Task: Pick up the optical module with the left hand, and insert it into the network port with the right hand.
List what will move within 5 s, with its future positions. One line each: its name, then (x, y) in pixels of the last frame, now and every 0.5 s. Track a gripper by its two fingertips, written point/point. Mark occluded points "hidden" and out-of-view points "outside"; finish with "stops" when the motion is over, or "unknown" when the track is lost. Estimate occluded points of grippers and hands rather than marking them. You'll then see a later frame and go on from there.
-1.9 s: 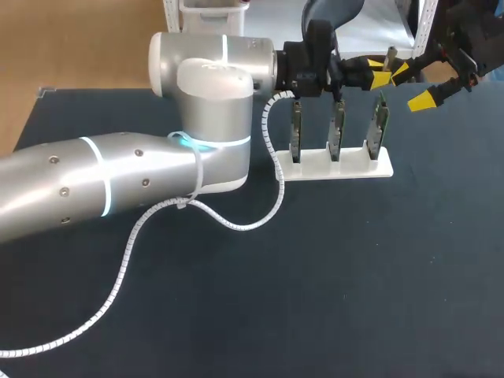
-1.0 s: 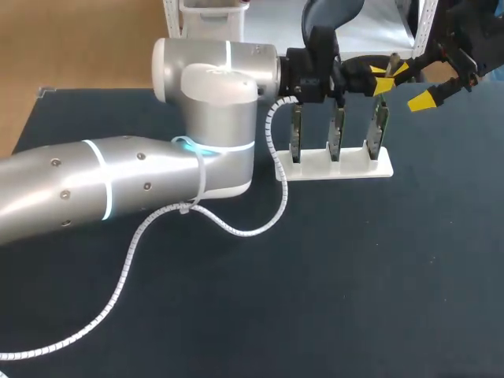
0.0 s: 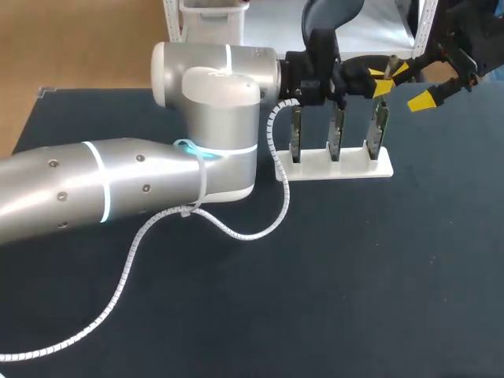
robot's left gripper: (387, 81)/(389, 84) (388, 81)/(390, 85) (388, 81)/(390, 85) (388, 81)/(390, 85) (388, 81)/(390, 85) (388, 81)/(390, 85) (388, 81)/(390, 85) (388, 81)/(390, 85) (387, 80)/(391, 87) (382, 76)/(395, 101) (372, 83)/(382, 113)
robot's right gripper: (408, 106)/(393, 82) (408, 106)/(393, 82) (414, 91)/(401, 67) (415, 78)/(400, 51) (403, 75)/(389, 48) (399, 77)/(383, 50) (397, 76)/(382, 50) (392, 69)/(386, 55) (391, 66)/(389, 62) stops

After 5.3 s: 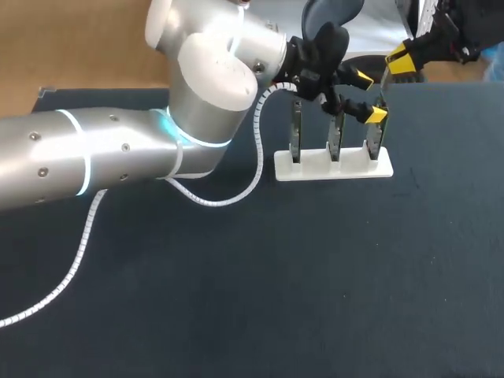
small metal optical module: (387, 73) (388, 74) (389, 74) (389, 74) (389, 75) (389, 76) (389, 76) (391, 80) (394, 85) (392, 88) (390, 90)
robot's left gripper: (370, 86)/(382, 115) (370, 89)/(382, 119) (370, 92)/(382, 121) (370, 94)/(381, 123) (369, 97)/(380, 125) stops
robot's right gripper: (389, 67)/(387, 63) (389, 68)/(388, 63) (390, 68)/(388, 64) (391, 69)/(389, 64) (390, 69)/(389, 65) (391, 70)/(389, 66) (390, 70)/(389, 66) (392, 72)/(390, 68) (394, 81)/(392, 76) (390, 85)/(388, 81) (390, 84)/(388, 80)

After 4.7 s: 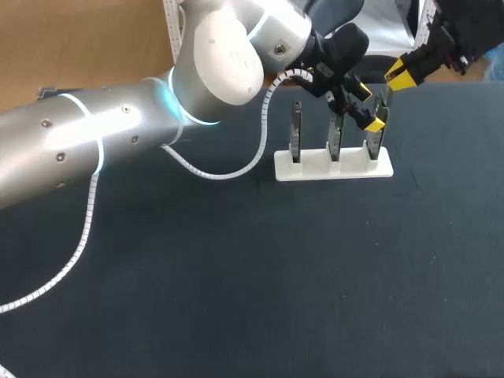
small metal optical module: (391, 90) (390, 90) (387, 91) (387, 91) (387, 91) (387, 92) (386, 94) (385, 96) (384, 97) stops
robot's right gripper: (390, 85)/(387, 80) (389, 84)/(387, 79) (387, 85)/(385, 81) (388, 85)/(386, 81) (387, 85)/(385, 81) (386, 84)/(384, 80) (386, 89)/(384, 84) (391, 86)/(384, 69) (394, 82)/(385, 59) (386, 73)/(385, 71) (387, 78)/(387, 78)

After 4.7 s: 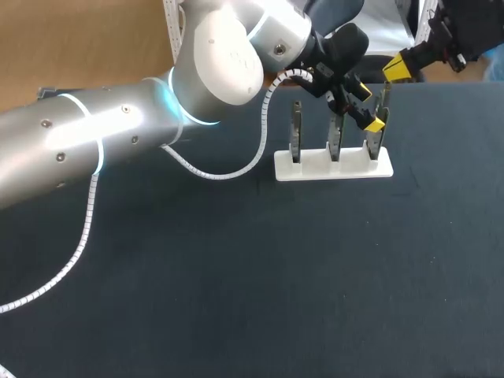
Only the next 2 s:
small metal optical module: (384, 97) (383, 102) (381, 106) stops
robot's right gripper: (385, 74)/(385, 74) (386, 83)/(386, 83) (383, 94)/(382, 93) stops

